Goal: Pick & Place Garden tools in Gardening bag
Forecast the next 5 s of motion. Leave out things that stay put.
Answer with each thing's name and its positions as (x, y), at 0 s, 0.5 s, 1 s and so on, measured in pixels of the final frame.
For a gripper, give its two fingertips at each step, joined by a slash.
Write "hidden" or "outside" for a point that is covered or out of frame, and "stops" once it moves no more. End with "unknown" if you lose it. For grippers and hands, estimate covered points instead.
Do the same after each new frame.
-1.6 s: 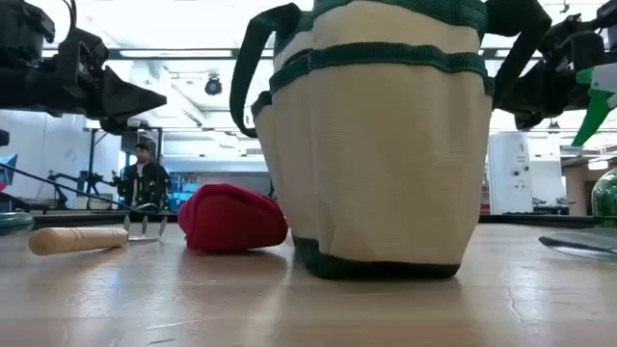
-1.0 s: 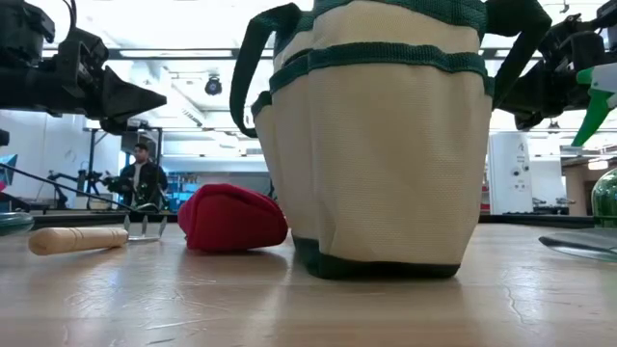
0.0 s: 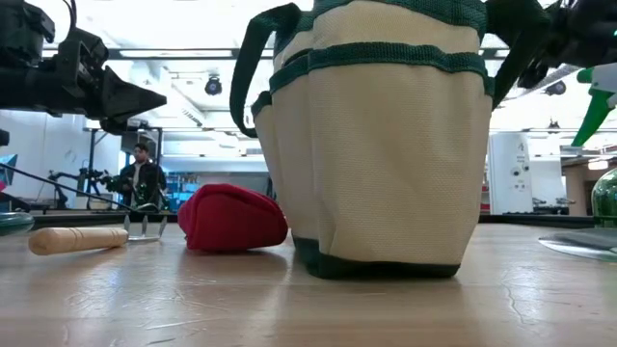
robot's right gripper: (479, 42)/(479, 42) (445, 113)/(445, 113) (411, 126)/(411, 126) (408, 165)/(407, 164) (414, 219)/(402, 213) (399, 233)/(386, 226) (408, 248)/(398, 244) (401, 218)/(398, 216) (362, 89)/(362, 90) outside (326, 47)/(323, 53)

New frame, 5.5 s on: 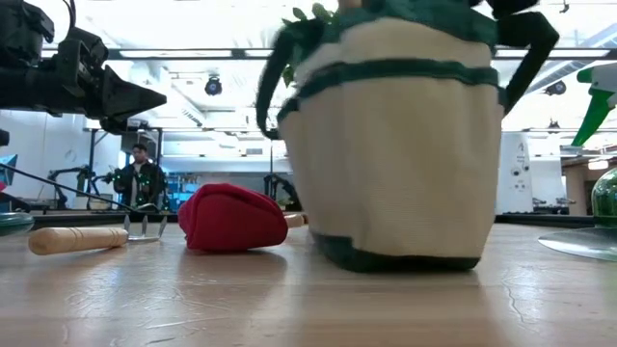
wooden-handled garden tool: (353, 13) (326, 23) (340, 19) (326, 26) (310, 46) hidden hidden hidden hidden hidden hidden
robot's right gripper: (353, 81)/(346, 82) (331, 83)/(324, 84) (310, 50)/(307, 55) (328, 85)/(323, 87) (341, 143)/(337, 144) (348, 146)/(335, 149) (360, 107)/(342, 117) (426, 29)/(406, 51) (502, 17)/(486, 40) (581, 47)/(571, 73) outside

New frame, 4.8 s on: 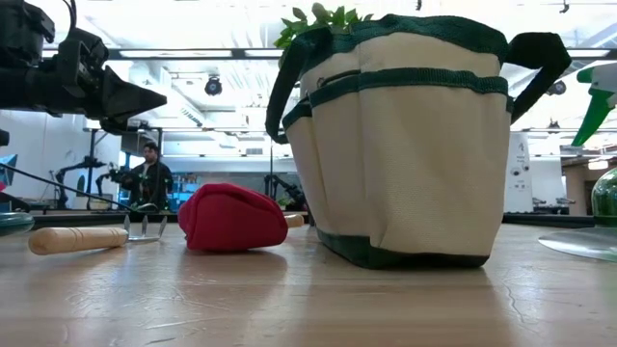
wide metal trowel: (590, 245) (590, 245) (590, 245) (585, 235) (581, 226) (575, 131) hidden (528, 17) (455, 10) hidden hidden
robot's right gripper: outside outside outside outside outside outside outside (531, 75)/(537, 77) (403, 78)/(411, 82) (413, 121)/(421, 123) (413, 155)/(421, 156)

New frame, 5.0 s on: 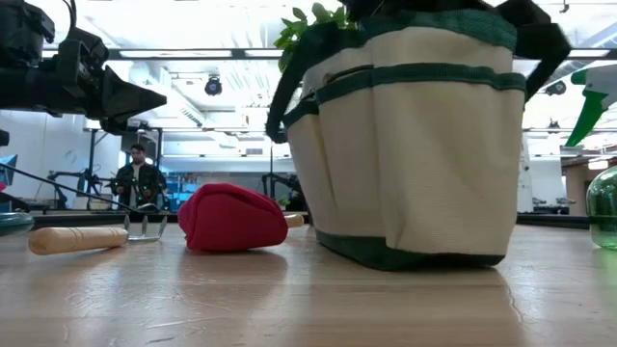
robot's right gripper: (413, 155)/(421, 156) (412, 156)/(428, 159) (402, 128)/(434, 141) (382, 35)/(400, 50) (409, 50)/(415, 51) (438, 58)/(438, 58) (404, 6)/(404, 6) (413, 68)/(413, 68) (430, 89)/(429, 89) (433, 120)/(433, 120) (436, 132)/(436, 132)

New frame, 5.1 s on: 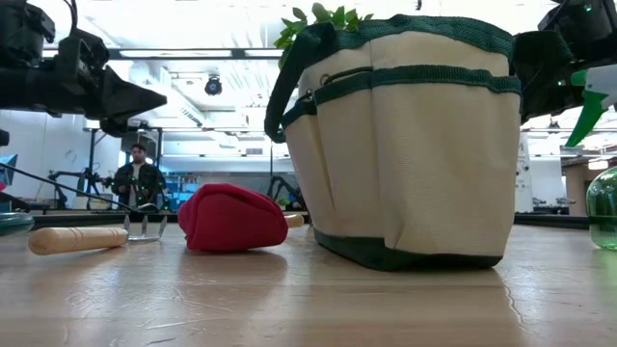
wooden-handled hand rake: (96, 237) (96, 237) (96, 237) (96, 237) (96, 237) (96, 237) (96, 237) (95, 239) (79, 234) (73, 173) (229, 17)
robot's left gripper: (164, 109)/(164, 109) (164, 104)/(164, 104) (187, 141)/(183, 139) (145, 175)/(138, 166) (145, 198)/(135, 192) (161, 206)/(151, 202) (155, 227)/(145, 225) (152, 228)/(151, 227) (143, 225)/(143, 225) (149, 178)/(148, 178) (240, 43)/(240, 43)

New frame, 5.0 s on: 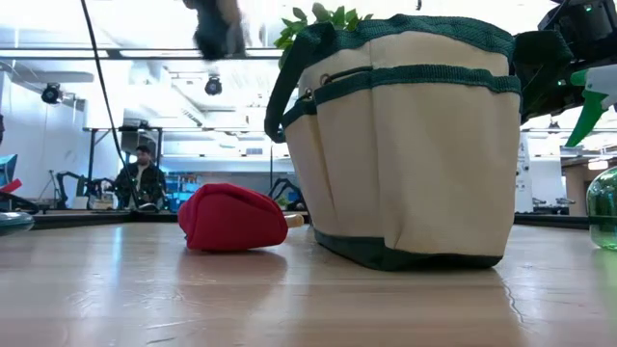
beige and green gardening bag: (408, 142) (408, 142) (408, 142) (405, 143) (390, 144) (375, 142) (362, 139) (356, 145) stops
wooden-handled hand rake: (229, 17) (327, 12) hidden hidden hidden hidden hidden hidden hidden hidden hidden
robot's left gripper: (240, 43)/(240, 43) (312, 41)/(313, 41) (345, 87)/(345, 86) (348, 111)/(348, 111) (339, 133)/(340, 133) (335, 171)/(335, 171) (333, 174)/(336, 173) (340, 125)/(347, 113) (275, 77)/(276, 65) (228, 64)/(222, 64) (217, 156)/(210, 167)

